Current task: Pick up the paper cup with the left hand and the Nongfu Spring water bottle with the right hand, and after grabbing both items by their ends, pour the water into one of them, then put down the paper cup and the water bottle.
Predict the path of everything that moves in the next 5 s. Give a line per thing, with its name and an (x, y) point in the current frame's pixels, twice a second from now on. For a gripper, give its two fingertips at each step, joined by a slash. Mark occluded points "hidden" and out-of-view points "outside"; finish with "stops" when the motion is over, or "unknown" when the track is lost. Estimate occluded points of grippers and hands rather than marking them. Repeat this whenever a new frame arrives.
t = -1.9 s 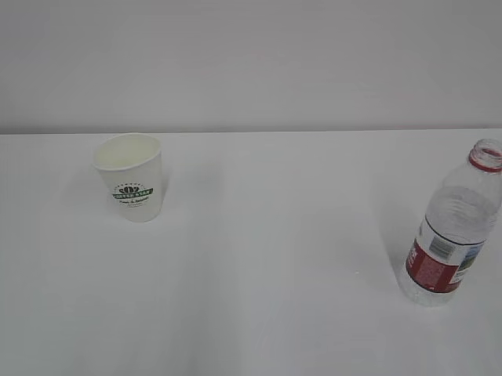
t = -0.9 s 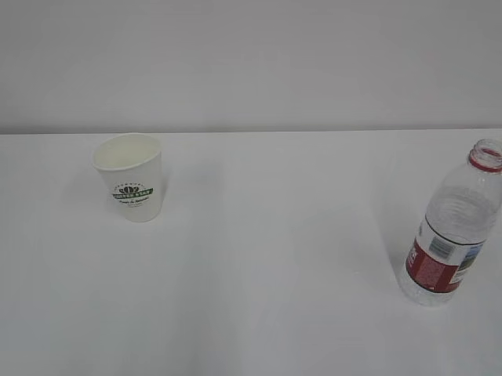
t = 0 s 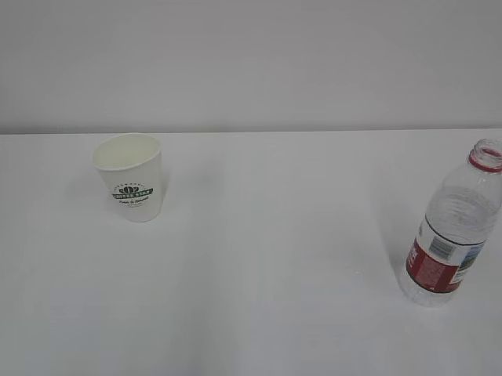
robot's left gripper: outside outside outside outside outside outside outside outside/(4, 171) (3, 172)/(36, 184) (21, 178)/(52, 189) (23, 176)/(54, 187)
robot's right gripper: outside outside outside outside outside outside outside outside outside (489, 218)/outside (486, 230)/outside

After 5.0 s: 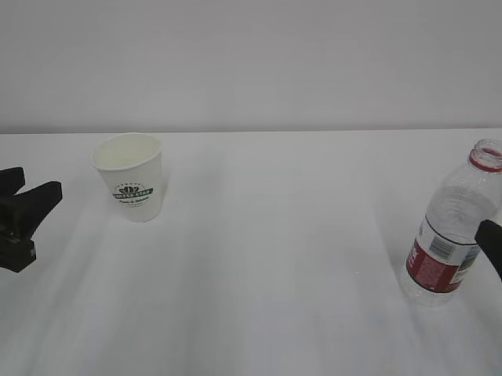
clear water bottle with red label: (453, 227) (453, 227) (453, 227) (453, 227) (453, 227) (453, 227) (453, 227) (454, 226) (457, 221) (457, 218) (462, 216)
robot's left gripper: (23, 177)/(55, 188) (28, 175)/(58, 187) (28, 175)/(59, 187) (28, 175)/(59, 187) (27, 169)/(58, 181) (32, 176)/(63, 188) (31, 157)/(62, 170) (30, 156)/(62, 168) (30, 156)/(62, 168) (30, 156)/(62, 168) (33, 164)/(63, 176)
robot's right gripper: (484, 232)/outside (462, 232)/outside (445, 242)/(491, 233) (437, 270)/(482, 264) (439, 268)/(484, 262) (425, 264)/(474, 259) (410, 256)/(458, 251) (407, 243)/(453, 238) (415, 239)/(445, 236) (417, 239)/(445, 236) (421, 239)/(450, 234)

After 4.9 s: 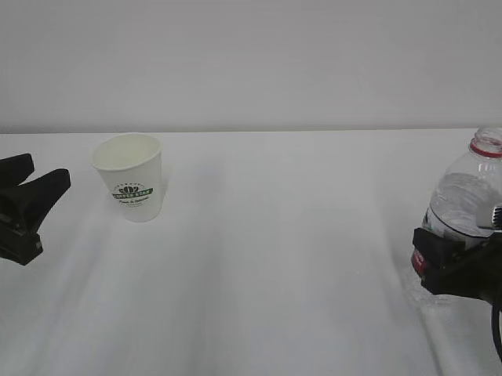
clear water bottle with red label: (457, 218) (475, 209) (491, 216) (497, 221) stops
robot's left gripper: (33, 164)/(63, 176) (41, 178)/(70, 190) (48, 176)/(76, 187) (70, 209)/(95, 220) (84, 216)/(115, 229) (87, 199)/(128, 211) (103, 200)/(142, 207) (112, 198)/(150, 205) (117, 178)/(155, 186) (120, 182)/(157, 189) (119, 181)/(157, 189)
robot's right gripper: (419, 239)/(448, 234) (436, 223)/(466, 218) (458, 223)/(490, 219) (471, 223)/outside stops

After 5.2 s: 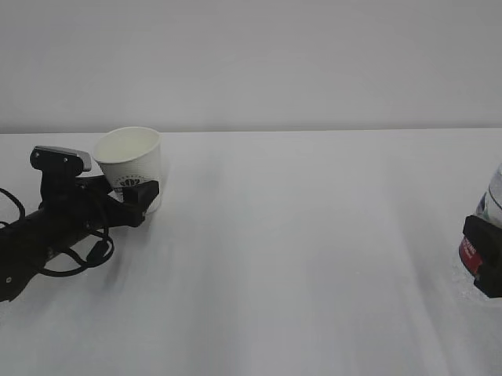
white paper cup: (132, 168) (135, 170) (146, 174) (172, 182) (211, 191) (277, 206) (317, 224) (331, 239) (342, 253) (352, 262) (355, 264)
clear water bottle with red label: (499, 224) (499, 224) (500, 224) (500, 224) (500, 224) (500, 224) (500, 224) (500, 225) (500, 219) (499, 204) (499, 195)
robot's left gripper: (118, 181)/(152, 187) (122, 181)/(148, 186) (134, 184)/(159, 190) (162, 189)/(183, 200) (206, 203)/(226, 217) (275, 203)/(294, 223) (312, 239)/(333, 266) (316, 243)/(336, 272) (320, 251)/(339, 281) (336, 265)/(356, 299) (336, 265)/(356, 299)
robot's right gripper: (471, 224)/outside (472, 224)/outside (473, 224)/outside (473, 224)/outside (474, 223)/outside (474, 224)/outside (474, 224)/outside (474, 224)/outside (475, 224)/outside (473, 202)/outside (476, 211)/outside

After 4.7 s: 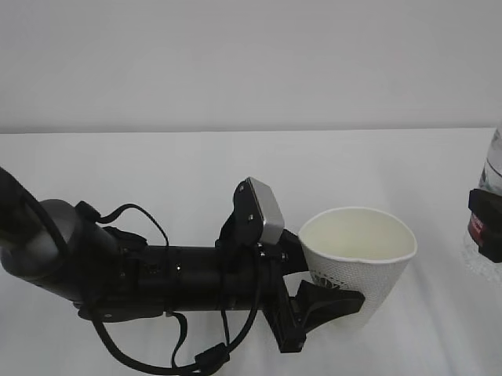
white paper cup: (355, 264) (356, 265) (356, 265) (356, 265) (356, 265) (356, 265) (356, 265) (357, 266) (359, 272) stops
clear water bottle with red label: (499, 197) (498, 194) (497, 186) (496, 179) (496, 176) (496, 175) (493, 174) (488, 174) (482, 181) (479, 186) (478, 185)
robot's left gripper: (336, 265)/(356, 299) (337, 266)/(357, 300) (337, 266)/(357, 300) (337, 266)/(357, 300) (337, 266)/(357, 300) (337, 266)/(357, 300) (337, 266)/(357, 300) (337, 266)/(357, 301) (340, 274)/(358, 311) stops
robot's right gripper: (476, 199)/outside (476, 211)/outside (476, 213)/outside (477, 214)/outside (478, 209)/outside (478, 209)/outside (481, 196)/outside (483, 198)/outside (486, 198)/outside (485, 195)/outside (487, 194)/outside

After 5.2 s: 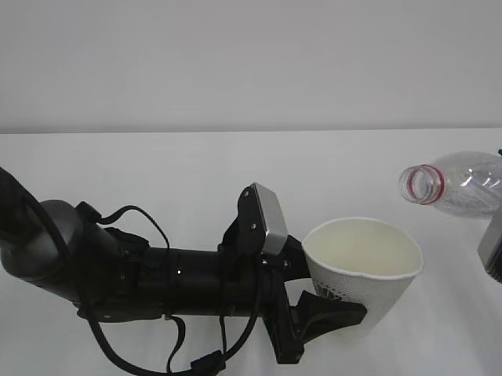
clear water bottle with red label: (477, 185) (477, 182) (477, 178) (476, 175) stops
robot's right gripper: (488, 189)/outside (493, 182)/outside (497, 173)/outside (498, 169)/outside (498, 168)/outside (500, 165)/outside stops

